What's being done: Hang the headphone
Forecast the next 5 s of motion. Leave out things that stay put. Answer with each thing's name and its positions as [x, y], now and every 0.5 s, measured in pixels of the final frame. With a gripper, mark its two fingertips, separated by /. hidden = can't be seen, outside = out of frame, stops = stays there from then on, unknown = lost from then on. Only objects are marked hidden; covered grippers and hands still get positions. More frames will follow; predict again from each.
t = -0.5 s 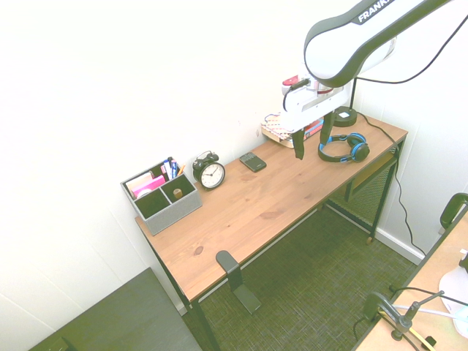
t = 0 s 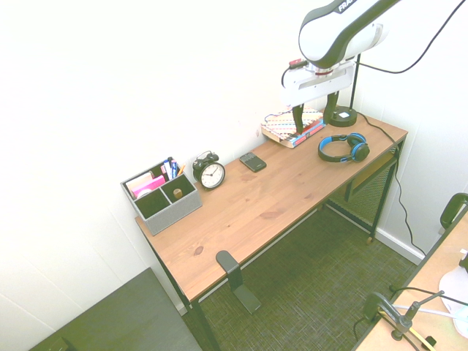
black and blue headphones: [344, 148] [344, 148] [344, 148] [344, 147] [341, 143] [338, 132] [334, 114] [312, 135] [288, 206] [273, 264] [263, 282]
robot gripper: [300, 134]/[326, 124] [304, 139]/[326, 131] [308, 145]/[326, 138] [312, 150]/[326, 145] [314, 151]/[322, 148] [315, 143]/[318, 142] [310, 123]/[314, 122] [285, 151]/[289, 150] [259, 231]/[265, 228] [247, 282]/[252, 278] [242, 295]/[247, 291]

